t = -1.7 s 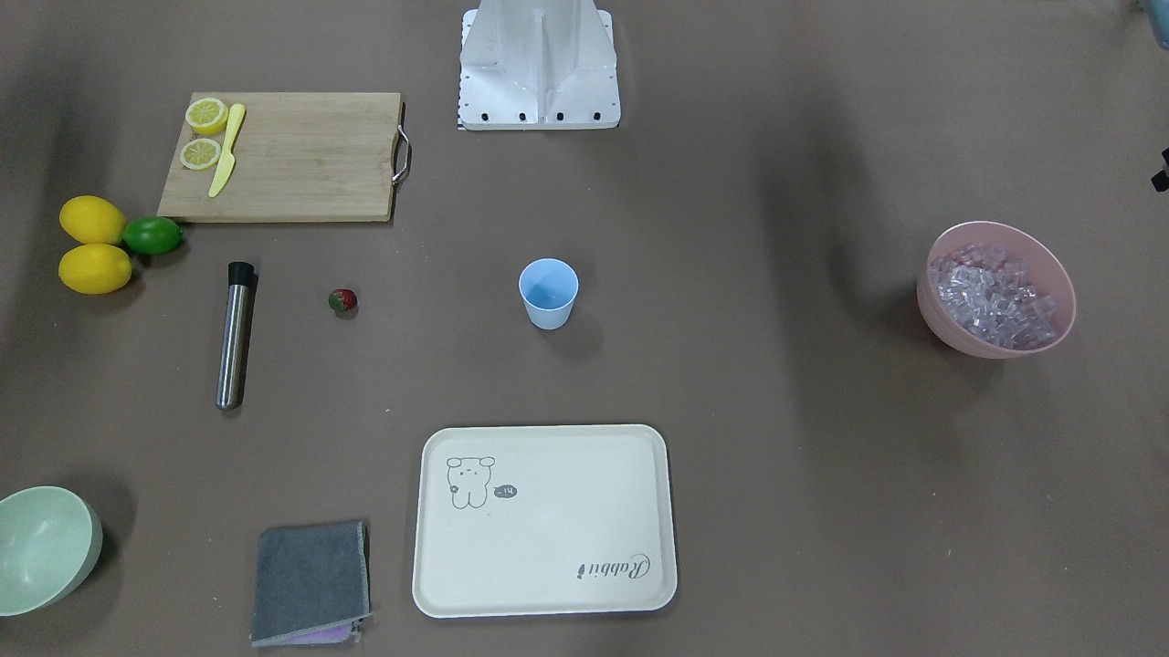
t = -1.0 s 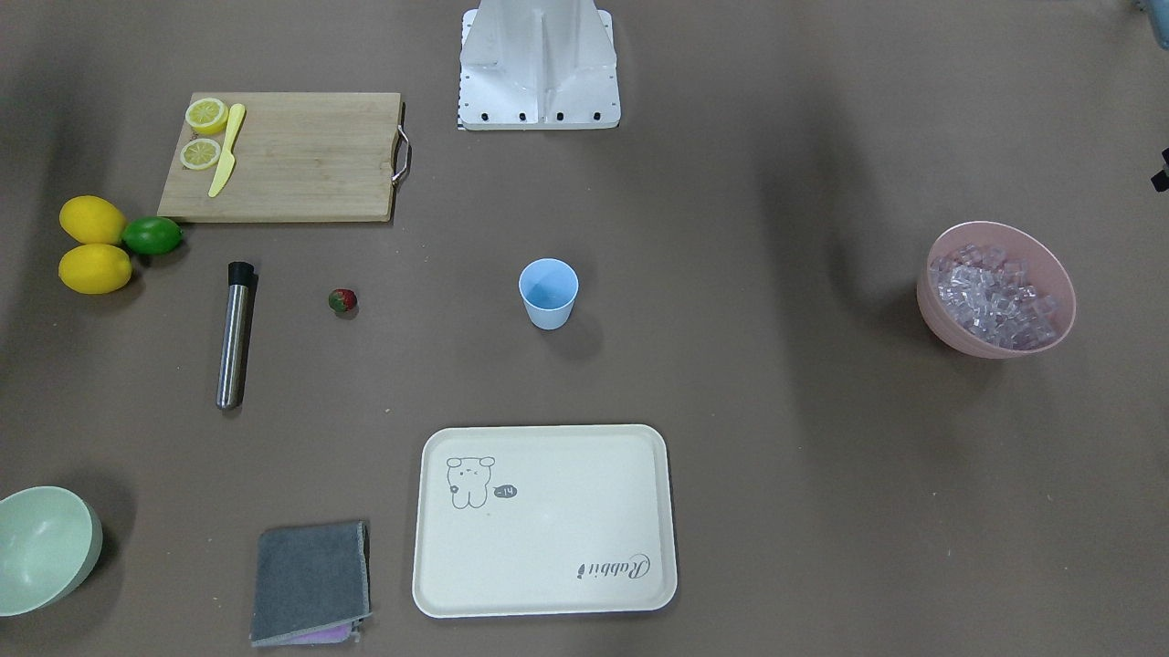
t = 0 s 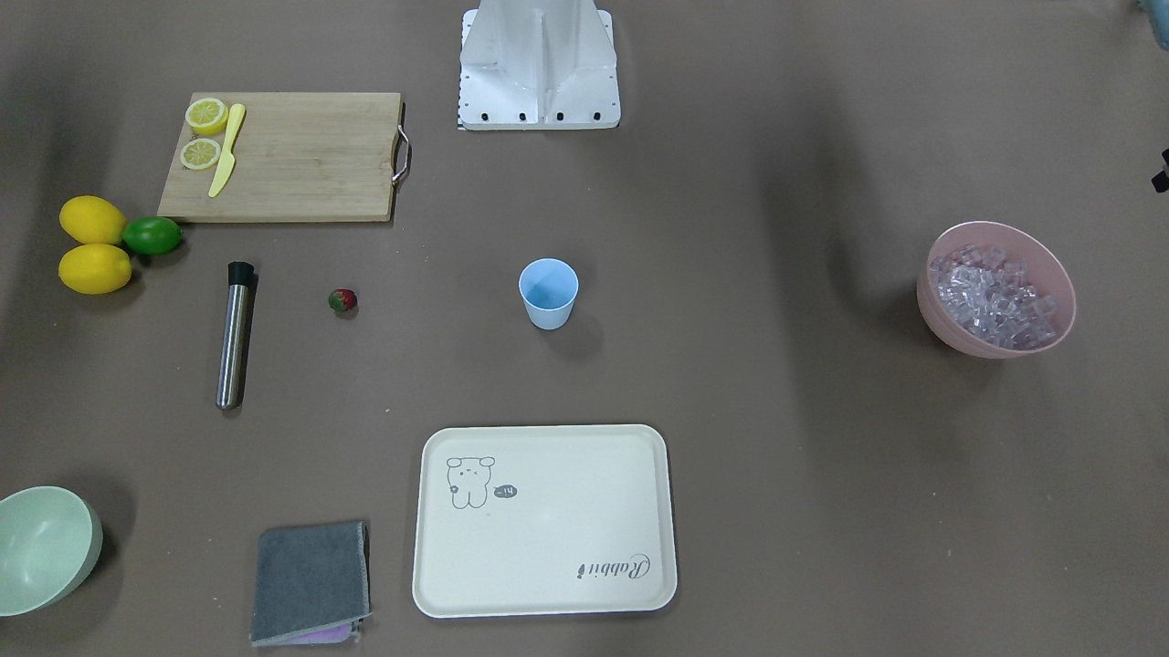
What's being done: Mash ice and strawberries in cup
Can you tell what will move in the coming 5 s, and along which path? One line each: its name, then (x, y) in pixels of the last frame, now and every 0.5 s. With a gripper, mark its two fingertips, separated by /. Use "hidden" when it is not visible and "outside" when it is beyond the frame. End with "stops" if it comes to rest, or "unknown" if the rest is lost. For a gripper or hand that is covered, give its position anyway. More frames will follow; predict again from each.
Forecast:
robot's left gripper: outside/(1160, 186) outside/(1161, 187) outside/(1162, 196) outside/(1161, 203) outside/(1165, 220) (1166, 264)/(1093, 246) (1054, 279)/(989, 270) (1011, 283)/(952, 272) (1000, 289)/(959, 280) (996, 301)/(955, 291) (987, 305)/(957, 298)

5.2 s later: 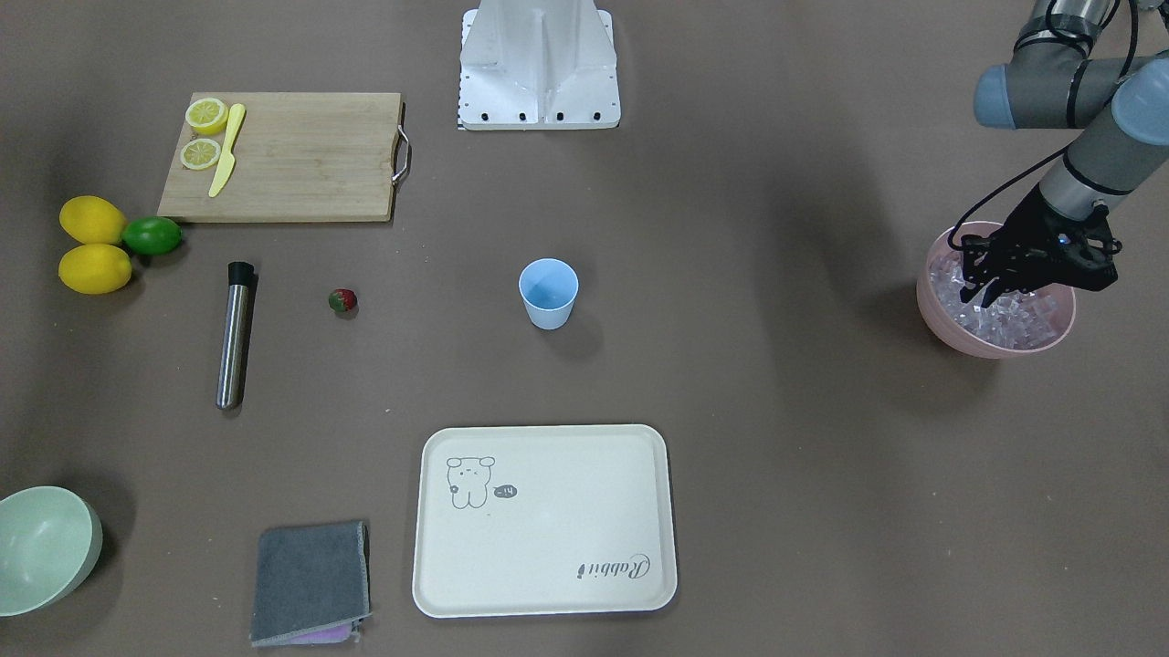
clear ice cube: (974, 299) (930, 299) (886, 299) (811, 298) (643, 291) (599, 294) (574, 299) (548, 304) stops
robot's left gripper: (980, 303)/(961, 298) (976, 293)/(961, 289) (954, 297)/(938, 292) (824, 311)/(809, 307) (647, 302)/(633, 299) (568, 287)/(554, 285) (571, 280)/(537, 274) (616, 261)/(554, 251) (760, 258)/(692, 248) (921, 274)/(850, 253) (1016, 284)/(946, 258)

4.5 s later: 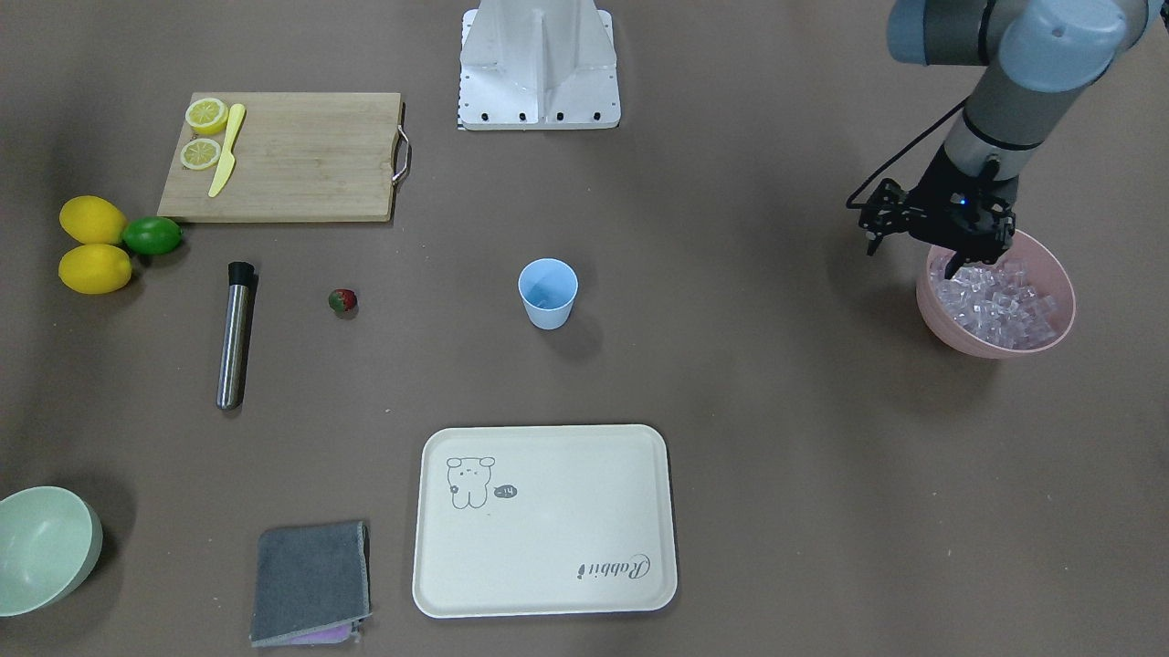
robot's left gripper: (932, 275)/(861, 253) (1021, 285)/(950, 259) (1040, 297)/(972, 272) (1037, 302)/(970, 281) (1017, 298)/(955, 279) (1016, 289)/(955, 270) (1009, 290)/(948, 270) (1003, 289)/(945, 269) (995, 289)/(946, 272) stops

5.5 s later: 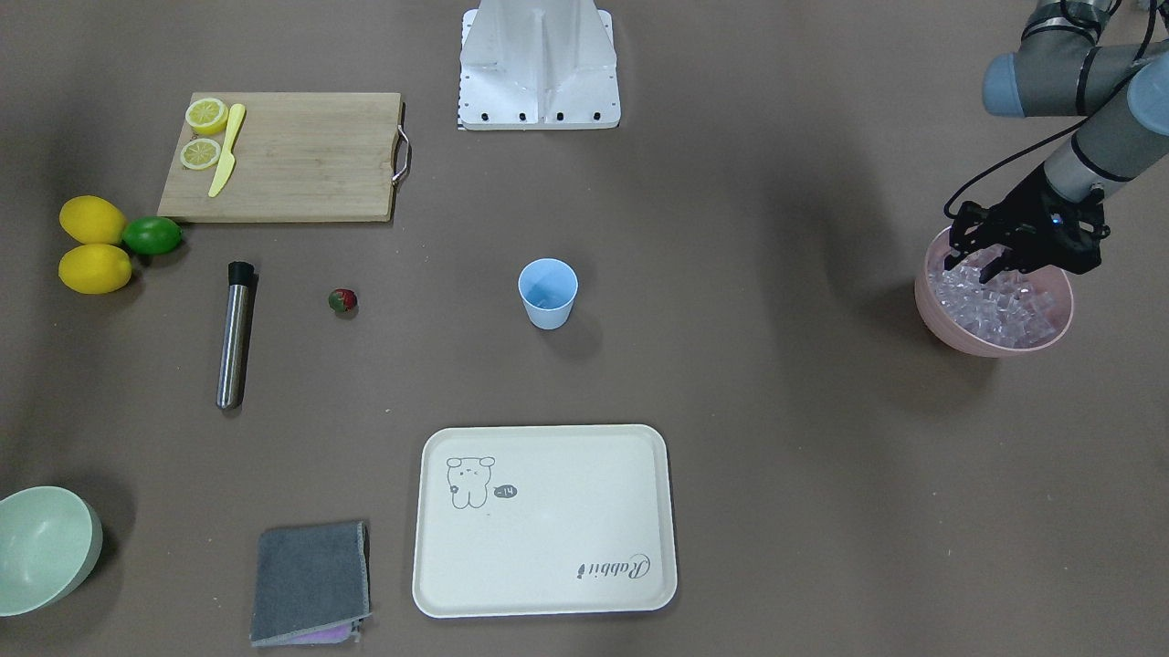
clear ice cube: (966, 274) (974, 274) (980, 274) (972, 283) (964, 291) (844, 280) (709, 267) (573, 254) (551, 269) (550, 288) (550, 301)
robot's left gripper: (978, 280)/(947, 268) (975, 277)/(945, 265) (995, 280)/(964, 268) (1023, 289)/(990, 273) (983, 299)/(950, 287) (827, 305)/(795, 297) (653, 284)/(621, 278) (569, 254)/(538, 248) (562, 254)/(531, 249) (571, 257)/(529, 250) (585, 255)/(525, 245)

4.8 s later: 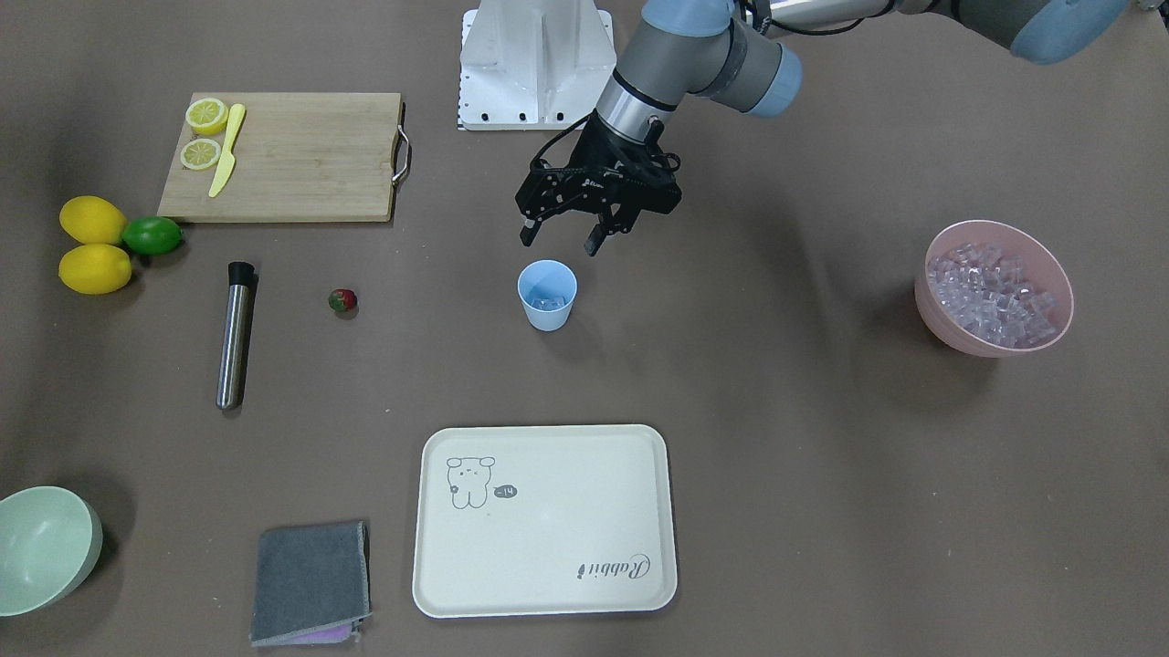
robot's left gripper: (583, 255)/(523, 245) (614, 252)/(553, 242) (797, 249)/(728, 236) (1082, 237)/(999, 217) outside outside outside stops
robot's right gripper: outside outside outside outside outside (232, 253)/(154, 254) (350, 277)/(280, 283) (369, 290)/(304, 295) (367, 291)/(303, 294) (372, 292)/(314, 293) (363, 292)/(342, 293)

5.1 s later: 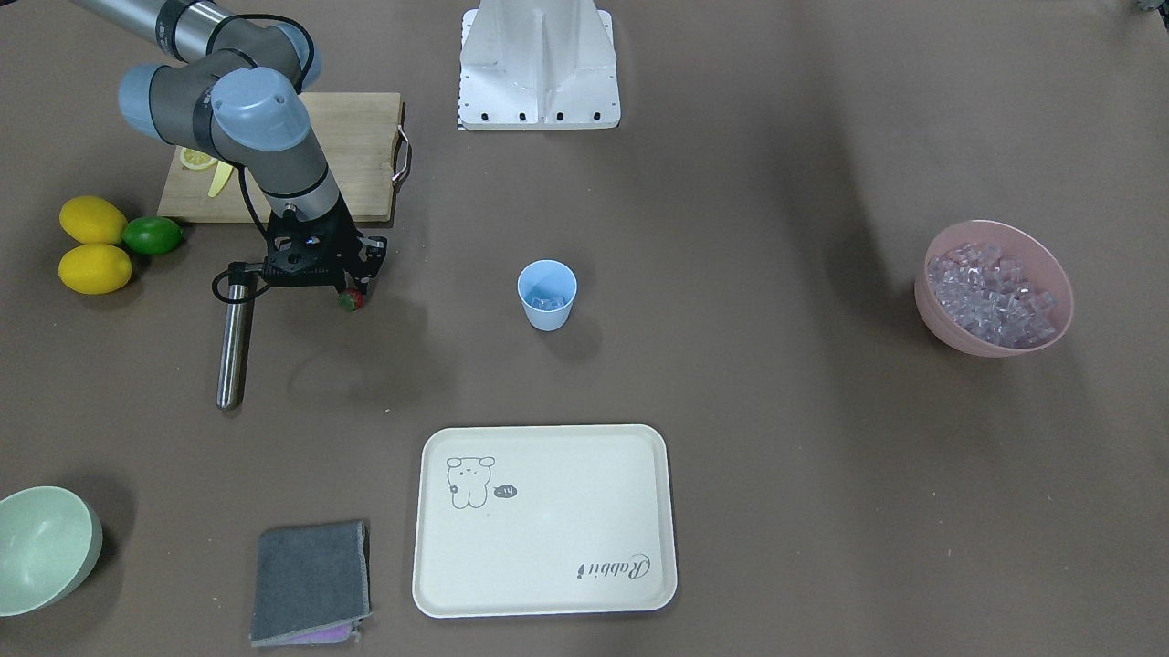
red strawberry: (353, 299) (406, 293) (455, 285) (504, 277) (547, 273) (549, 290) (552, 303) stops
robot's right gripper: (364, 291)/(347, 292) (414, 285)/(396, 287) (500, 268)/(482, 273) (537, 259)/(519, 265) (558, 268)/(541, 273) (565, 269)/(535, 277) (557, 257)/(491, 272) (433, 289)/(361, 296) (318, 313)/(244, 317) (262, 375)/(185, 377) (255, 370)/(182, 374)

